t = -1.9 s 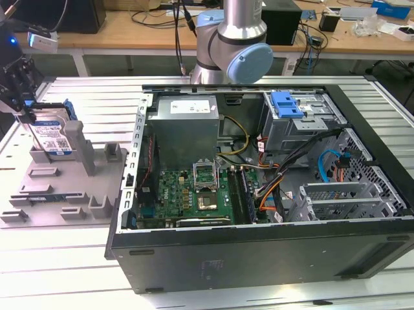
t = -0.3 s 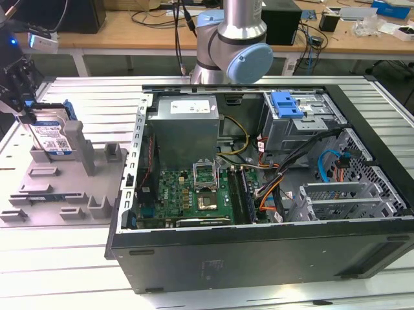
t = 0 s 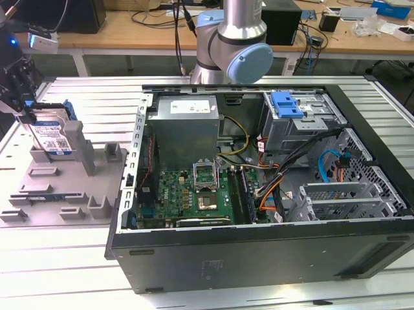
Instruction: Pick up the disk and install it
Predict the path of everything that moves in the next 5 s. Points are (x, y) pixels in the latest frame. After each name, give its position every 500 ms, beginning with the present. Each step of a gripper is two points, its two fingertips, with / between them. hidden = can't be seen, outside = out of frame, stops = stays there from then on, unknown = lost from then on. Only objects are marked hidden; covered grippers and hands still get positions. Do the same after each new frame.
hard disk in blue caddy: (52, 132) (46, 123) (38, 108) (34, 101) (29, 89) (25, 80) (20, 70) (17, 62) (14, 55) (12, 51) (12, 49)
gripper: (38, 115)/(32, 123) (36, 112)/(31, 120) (23, 87)/(16, 95) (18, 80)/(11, 87) (13, 69)/(5, 77) (6, 56)/outside (1, 46)/outside outside outside outside outside

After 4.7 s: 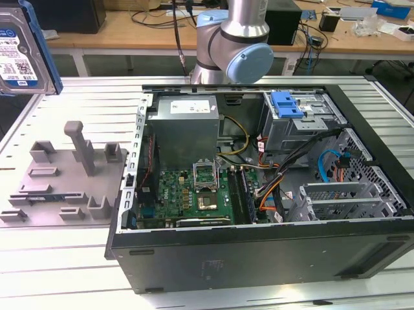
hard disk in blue caddy: (12, 50) (12, 49) (14, 49) (23, 50) (31, 52) (41, 54) (50, 57) (60, 60) (72, 64) (83, 68) (95, 72)
gripper: outside outside outside outside (10, 27)/(0, 33) (20, 29)/(11, 36) (29, 31)/(21, 38) (40, 34)/(31, 41) (53, 38)/(45, 46) (67, 42)/(60, 50) (77, 45)/(70, 54)

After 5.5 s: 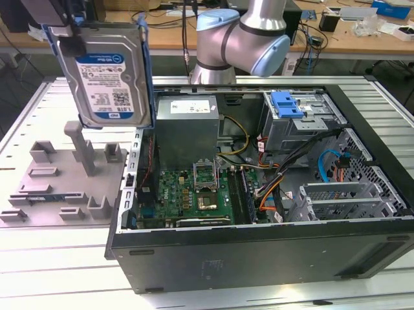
hard disk in blue caddy: (107, 76) (119, 81) (131, 85) (144, 89) (158, 93) (182, 98) (210, 103) (241, 108) (267, 113) (272, 114) (275, 115)
gripper: (86, 48)/(79, 57) (95, 52)/(89, 62) (110, 56)/(104, 67) (125, 60)/(121, 71) (141, 63)/(138, 74) (163, 67)/(161, 79) (191, 72)/(191, 84) (222, 76)/(224, 89) (248, 80)/(252, 94) stops

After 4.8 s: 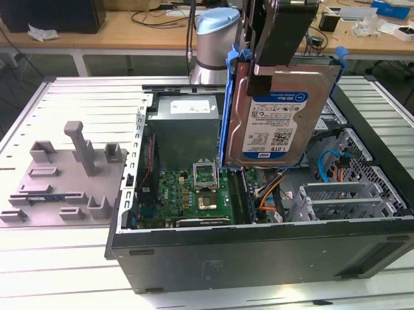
hard disk in blue caddy: (275, 115) (275, 115) (276, 115) (276, 115) (277, 115) (278, 115) (279, 114) (290, 116) (303, 117) (316, 119) (334, 120)
gripper: (251, 81)/(255, 94) (251, 81)/(255, 94) (251, 81)/(255, 94) (251, 81)/(255, 94) (251, 81)/(255, 94) (252, 80)/(256, 94) (256, 81)/(260, 94) (266, 82)/(271, 96) (281, 84)/(287, 98) (297, 85)/(304, 99) (315, 87)/(323, 101)

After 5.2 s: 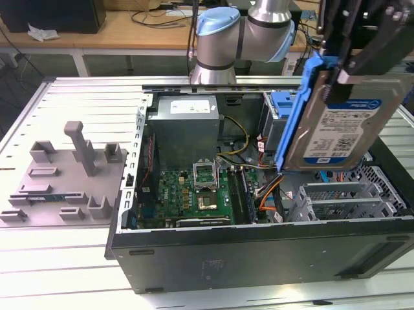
hard disk in blue caddy: (342, 121) (361, 121) (374, 121) (377, 121) (379, 121) (381, 121) (383, 121) stops
gripper: (321, 87)/(330, 101) (346, 87)/(357, 102) (360, 88)/(371, 102) (362, 88)/(374, 102) (363, 89)/(375, 103) (362, 89)/(375, 103) (365, 89)/(377, 104) stops

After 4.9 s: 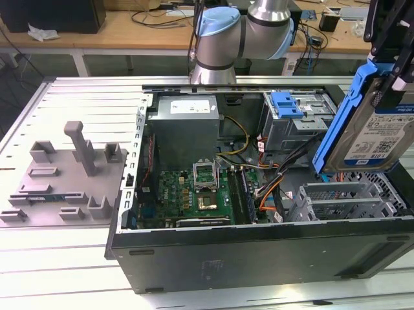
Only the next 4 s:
hard disk in blue caddy: (384, 124) (384, 126) (384, 127) (383, 128) (383, 129) (382, 130) (382, 131) stops
gripper: (366, 92)/(378, 107) (366, 94)/(378, 109) (365, 96)/(378, 110) (365, 97)/(377, 112) (365, 98)/(376, 112) (364, 98)/(376, 113) (364, 99)/(376, 114) (363, 101)/(374, 116) (362, 103)/(373, 118)

